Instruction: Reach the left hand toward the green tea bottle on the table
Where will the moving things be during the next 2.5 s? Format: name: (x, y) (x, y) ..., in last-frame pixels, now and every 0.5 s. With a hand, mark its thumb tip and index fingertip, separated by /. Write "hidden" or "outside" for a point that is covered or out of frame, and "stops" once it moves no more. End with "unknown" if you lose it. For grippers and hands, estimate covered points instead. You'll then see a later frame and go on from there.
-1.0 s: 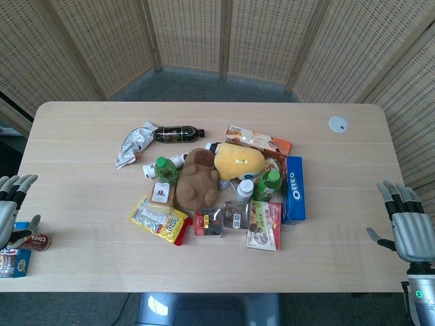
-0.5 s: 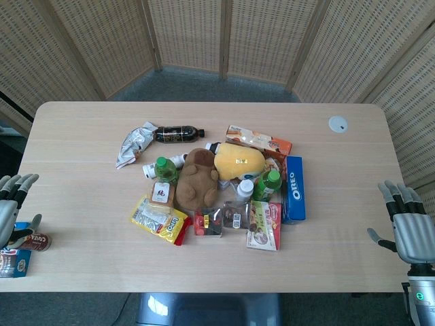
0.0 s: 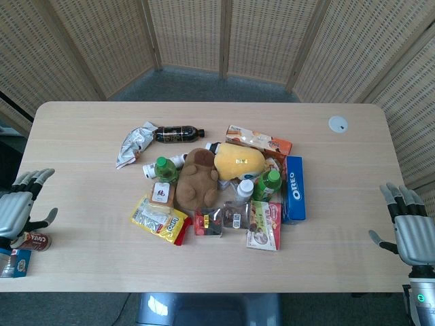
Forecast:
green tea bottle: (167, 172) (167, 172) (167, 172) (167, 171) (167, 165) (164, 162)
left robot hand: (56, 209)/(54, 170) (107, 194)/(103, 156) (142, 187)/(136, 151) (164, 187)/(157, 152) (170, 175)/(157, 155) (163, 170)/(150, 149)
right robot hand: (370, 231)/(381, 186) (378, 235)/(392, 191) (384, 239)/(400, 194) (393, 242)/(411, 197) (396, 243)/(415, 198) (391, 241)/(409, 196)

